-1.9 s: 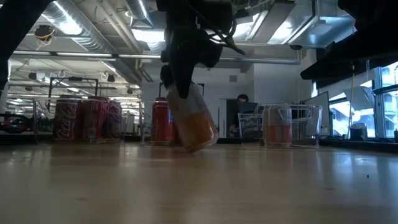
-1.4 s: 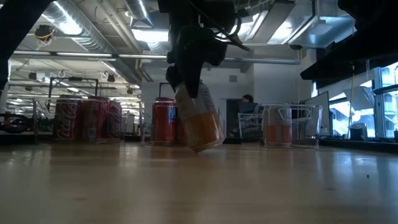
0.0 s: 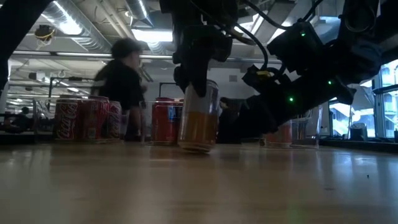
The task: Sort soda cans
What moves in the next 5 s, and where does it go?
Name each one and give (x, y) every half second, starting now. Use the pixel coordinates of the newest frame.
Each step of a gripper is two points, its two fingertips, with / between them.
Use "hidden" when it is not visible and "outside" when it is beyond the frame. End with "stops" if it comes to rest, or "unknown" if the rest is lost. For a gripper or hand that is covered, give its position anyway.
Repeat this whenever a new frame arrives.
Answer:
white and yellow soda can: (200, 116) (197, 106) (203, 106) (206, 112) (207, 115) stops
robot's left gripper: (194, 104)/(200, 95) (190, 95)/(195, 84) (198, 92)/(203, 85) (198, 101)/(200, 99) (199, 102)/(203, 100) (198, 102)/(203, 100) (191, 92)/(194, 87) (161, 24)/(158, 11) (119, 44)/(104, 21) (118, 72)/(100, 54) (118, 73)/(101, 54)
robot's right gripper: (218, 139)/(227, 136) (220, 131)/(228, 130) (221, 131)/(228, 131) (244, 123)/(249, 118) (245, 121)/(250, 115) (245, 120)/(249, 115) (245, 121)/(249, 115) (245, 121)/(249, 118) (224, 52)/(227, 69) (193, 62)/(202, 78) (189, 88)/(198, 99)

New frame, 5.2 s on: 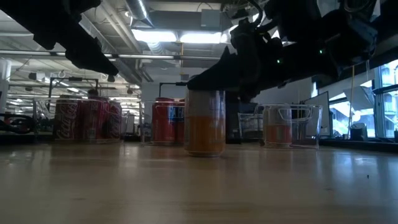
white and yellow soda can: (205, 115) (231, 69) (263, 59) (285, 93) (295, 114) (297, 120) stops
robot's left gripper: (118, 72)/(101, 53) (118, 72)/(101, 53) (118, 72)/(101, 53) (118, 72)/(101, 53) (118, 72)/(101, 53) (118, 72)/(101, 52) (118, 71)/(106, 44) outside outside outside outside
robot's right gripper: (188, 87)/(197, 98) (204, 52)/(211, 62) (251, 36)/(261, 40) (269, 80)/(282, 81) (282, 100)/(296, 102) (282, 104)/(300, 107) (271, 80)/(286, 86) (261, 43)/(266, 59) (262, 41)/(264, 58) (253, 52)/(257, 67) (249, 56)/(253, 70)

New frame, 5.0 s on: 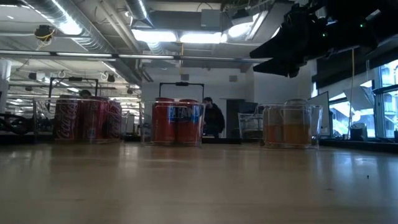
white and pink grapefruit soda can: hidden hidden hidden hidden hidden hidden hidden hidden (125, 80) (190, 89) (204, 93)
robot's left gripper: outside outside outside outside outside outside outside outside (142, 90)/(142, 79) (193, 114)/(199, 104) (210, 101)/(216, 89)
robot's right gripper: (249, 56)/(253, 70) (249, 58)/(253, 71) (250, 60)/(253, 72) (251, 63)/(254, 75) (251, 64)/(254, 75) (252, 66)/(255, 77) (252, 68)/(256, 79) (254, 64)/(255, 77) (272, 81)/(265, 94) (265, 82)/(258, 91) (239, 97)/(239, 97)

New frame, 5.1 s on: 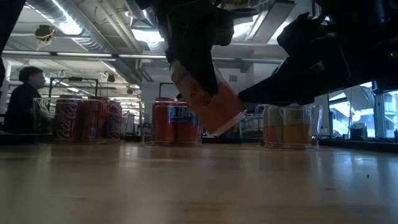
white and pink grapefruit soda can: (206, 93) (207, 111) (226, 117) (232, 118) (221, 117) (219, 116) (205, 113) (199, 111) stops
robot's left gripper: (210, 101)/(215, 90) (212, 117)/(217, 110) (225, 107)/(233, 96) (223, 108)/(231, 97) (206, 128)/(210, 123) (199, 135)/(203, 134) (190, 139)/(192, 141) (188, 121)/(191, 118) (185, 98)/(188, 91) (181, 85)/(183, 75) (134, 46)/(131, 36)
robot's right gripper: (238, 100)/(238, 101) (240, 128)/(240, 129) (244, 142)/(244, 142) (244, 141)/(244, 141) (234, 134)/(234, 134) (226, 136)/(226, 136) (224, 122)/(224, 122) (224, 107)/(224, 107) (226, 92)/(226, 92) (237, 55)/(232, 67) (193, 36)/(199, 61)

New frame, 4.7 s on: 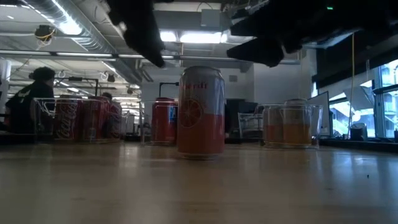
white and pink grapefruit soda can: (201, 113) (201, 113) (201, 113) (207, 101) (238, 58) (248, 83) (249, 101) (250, 115) (251, 120) (252, 122) (254, 125)
robot's left gripper: (163, 66)/(163, 52) (110, 56)/(104, 50) (82, 87)/(76, 87) (83, 87)/(77, 87) (86, 86)/(80, 84) (97, 80)/(91, 77) (101, 77)/(96, 75) (104, 75)/(98, 71) (104, 75)/(99, 71) (104, 75)/(99, 71) (120, 76)/(116, 76)
robot's right gripper: (229, 36)/(227, 57) (187, 47)/(194, 69) (182, 81)/(193, 96) (184, 86)/(191, 95) (225, 43)/(238, 46) (237, 76)/(251, 75) (236, 95)/(250, 93) (239, 110)/(253, 108) (236, 113)/(255, 110) (239, 97)/(257, 94) (228, 54)/(235, 63)

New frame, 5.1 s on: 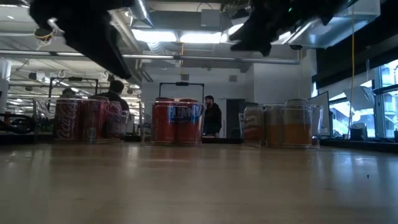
robot's left gripper: (129, 77)/(126, 77) (149, 78)/(149, 78) (131, 48)/(131, 48) (121, 40)/(121, 40) (109, 49)/(109, 48) (101, 45)/(100, 44) (102, 55)/(102, 55) stops
robot's right gripper: (229, 42)/(231, 52) (256, 29)/(254, 32) (282, 45)/(281, 46) (306, 49)/(305, 49) (308, 60)/(308, 60) (316, 54)/(315, 54) (318, 59)/(318, 60) stops

